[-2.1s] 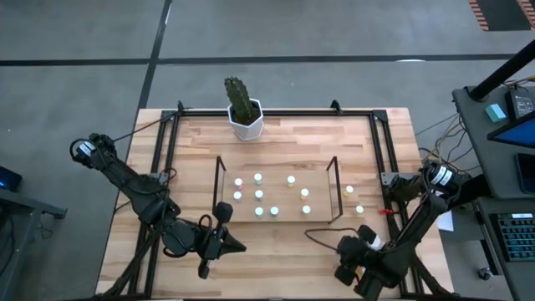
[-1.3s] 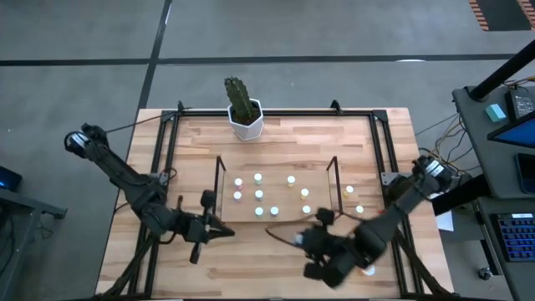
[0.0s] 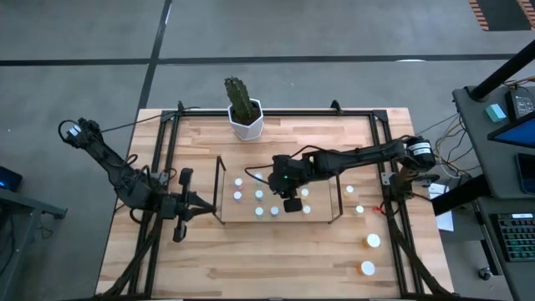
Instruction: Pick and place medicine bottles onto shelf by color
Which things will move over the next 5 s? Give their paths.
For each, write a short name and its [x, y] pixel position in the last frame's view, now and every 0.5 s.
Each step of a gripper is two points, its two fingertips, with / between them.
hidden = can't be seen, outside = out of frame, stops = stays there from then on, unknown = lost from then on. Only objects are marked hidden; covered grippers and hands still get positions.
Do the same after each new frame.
robot's right gripper: [274, 192]/[273, 186] [273, 195]/[272, 190] [274, 196]/[272, 190] [274, 196]/[273, 190] [274, 196]/[273, 190] [274, 194]/[273, 187] [274, 195]/[272, 186] [272, 194]/[270, 184] [272, 192]/[271, 182] [278, 212]/[278, 201] [319, 206]/[324, 196]

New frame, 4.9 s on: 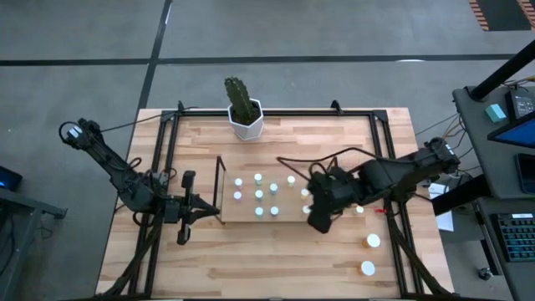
robot's right gripper: [309, 208]/[314, 198] [342, 200]/[349, 193] [355, 208]/[364, 202] [359, 212]/[368, 209] [360, 211]/[369, 208] [358, 209]/[367, 207] [356, 210]/[365, 207] [362, 219]/[367, 211] stops

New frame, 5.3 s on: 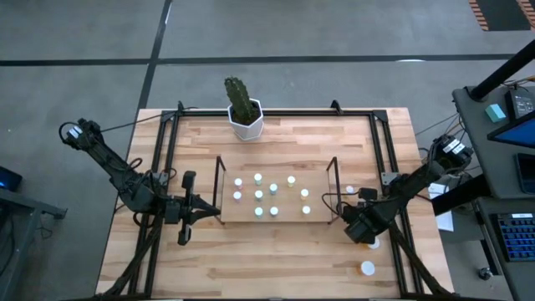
small blue bottle with white cap: hidden hidden hidden hidden [315, 220] [292, 222] [278, 238] [275, 239] [275, 236] [275, 228] [275, 226]
robot's left gripper: [221, 212]/[221, 212] [221, 212]/[221, 212] [221, 212]/[221, 212] [220, 212]/[220, 212] [224, 216]/[224, 216] [240, 226]/[239, 231] [269, 229]/[266, 246] [276, 235]/[274, 245] [276, 236]/[274, 243] [271, 223]/[271, 229] [272, 223]/[271, 229]
robot's right gripper: [361, 218]/[361, 213] [363, 215]/[364, 211] [366, 214]/[367, 210] [353, 222]/[353, 219] [310, 218]/[310, 213] [288, 225]/[289, 220] [275, 240]/[276, 234] [274, 239]/[274, 234] [273, 241]/[274, 231] [282, 234]/[285, 220] [278, 232]/[280, 218]

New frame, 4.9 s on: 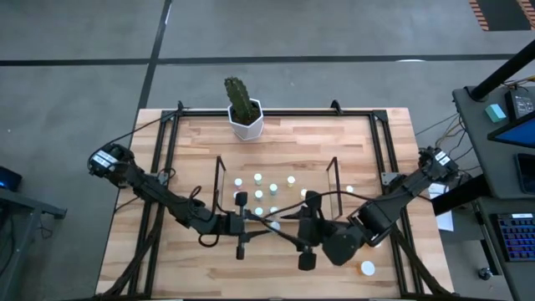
small blue bottle with white cap: [275, 227] [275, 225] [277, 222] [276, 221] [276, 221] [283, 211] [286, 209] [288, 209] stops
robot's left gripper: [272, 223]/[271, 229] [272, 219]/[273, 226] [273, 219]/[273, 226] [273, 219]/[274, 225] [273, 218]/[273, 227] [264, 213]/[263, 226] [243, 199]/[243, 213] [232, 190]/[232, 205] stops
robot's right gripper: [279, 232]/[281, 218] [276, 230]/[278, 216] [275, 226]/[277, 213] [275, 224]/[276, 215] [275, 223]/[276, 215] [282, 215]/[284, 208] [289, 208]/[291, 202] [286, 209]/[287, 204] [289, 211]/[290, 205] stops

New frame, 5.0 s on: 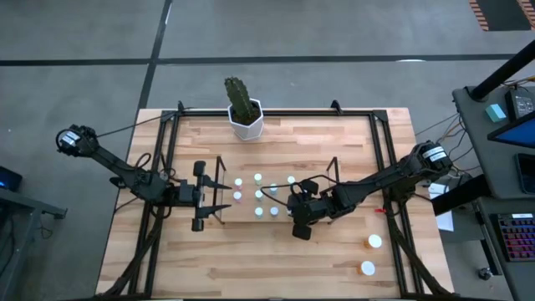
robot's right gripper: [289, 214]/[290, 206] [288, 214]/[290, 204] [298, 221]/[298, 214] [330, 236]/[330, 234] [354, 209]/[354, 209] [358, 212]/[358, 212] [378, 246]/[378, 245] [374, 248]/[384, 244] [369, 246]/[386, 239] [372, 245]/[382, 241] [366, 265]/[372, 256]

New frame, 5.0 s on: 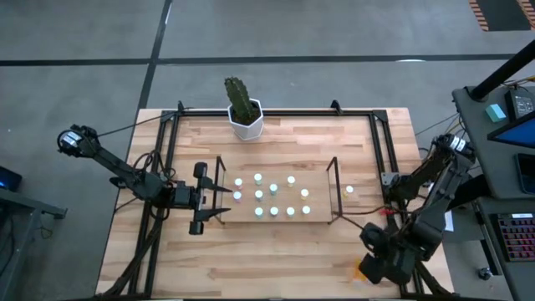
large orange pill bottle: [360, 273] [348, 287] stops
robot's right gripper: [366, 265]/[372, 256] [338, 247]/[342, 235] [323, 223]/[325, 210] [324, 211]/[323, 198] [325, 210]/[323, 197] [319, 211]/[316, 199] [323, 211]/[320, 199] [321, 214]/[318, 203] stops

